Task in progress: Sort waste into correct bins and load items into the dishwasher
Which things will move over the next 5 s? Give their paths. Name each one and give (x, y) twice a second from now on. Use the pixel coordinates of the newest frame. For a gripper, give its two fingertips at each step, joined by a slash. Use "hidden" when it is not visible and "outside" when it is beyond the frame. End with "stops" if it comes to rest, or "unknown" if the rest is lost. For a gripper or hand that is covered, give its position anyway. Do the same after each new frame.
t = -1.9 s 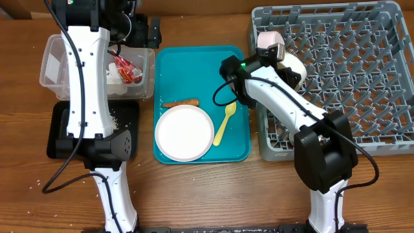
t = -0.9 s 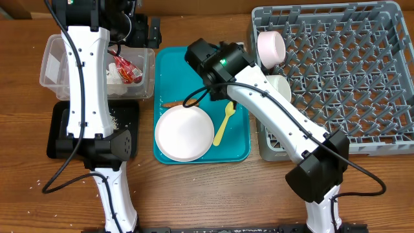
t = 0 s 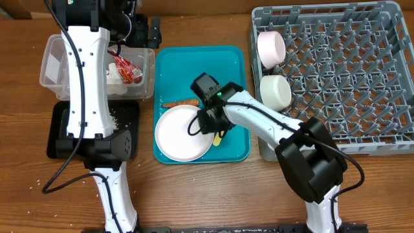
pale pink plate: (184, 133) (179, 134) (197, 113) (305, 34) (348, 13) (335, 28) (327, 37) stops
robot's left gripper: (127, 40)/(161, 40) (127, 40)/(161, 40) (127, 40)/(161, 40) (127, 40)/(161, 40) (127, 40)/(161, 40) (127, 35)/(161, 35) (139, 47)/(166, 47) (179, 101)/(197, 98) (180, 111)/(187, 106) (174, 99)/(177, 98) (124, 88)/(129, 86)
robot's right gripper: (206, 129)/(218, 126) (209, 133)/(209, 133) (232, 108)/(232, 108) (347, 53)/(347, 53) (362, 35)/(362, 35) (324, 46)/(346, 50) (339, 16)/(382, 31) (315, 35)/(356, 47) (293, 48)/(329, 58) (281, 55)/(314, 64) (212, 106)/(240, 112)

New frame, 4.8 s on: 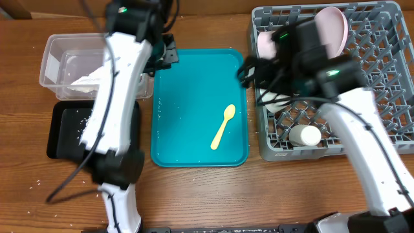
yellow spoon: (223, 127) (223, 127) (223, 127) (222, 127) (220, 127) (235, 117) (296, 90) (312, 104) (316, 112) stops
robot's left gripper: (156, 66)/(161, 65) (102, 129)/(106, 126) (109, 141)/(112, 138) (102, 144)/(111, 133) (88, 129)/(110, 104) (107, 90)/(133, 73) (95, 58)/(124, 42) (145, 75)/(173, 94) (144, 73)/(172, 94) stops
robot's right gripper: (233, 79)/(262, 85) (216, 111)/(240, 119) (217, 116)/(237, 126) (216, 116)/(231, 125) (220, 122)/(220, 122) (220, 110)/(220, 110) (322, 85)/(322, 85) (319, 101)/(319, 101) (321, 88)/(327, 96) (321, 102)/(356, 122) (335, 125)/(376, 128)

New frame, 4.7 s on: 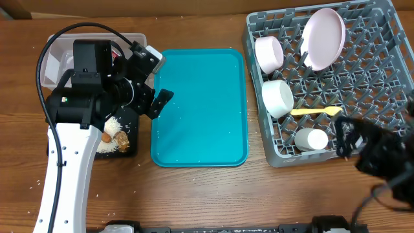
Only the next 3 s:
robot's left gripper: (143, 72)/(172, 94) (143, 72)/(172, 94) (143, 72)/(172, 94) (143, 72)/(172, 94) (139, 77)/(169, 101) (133, 131)/(167, 145) (133, 133)/(166, 145)
robot's right gripper: (337, 120)/(377, 135) (311, 127)/(347, 125) (299, 132)/(330, 129) stops

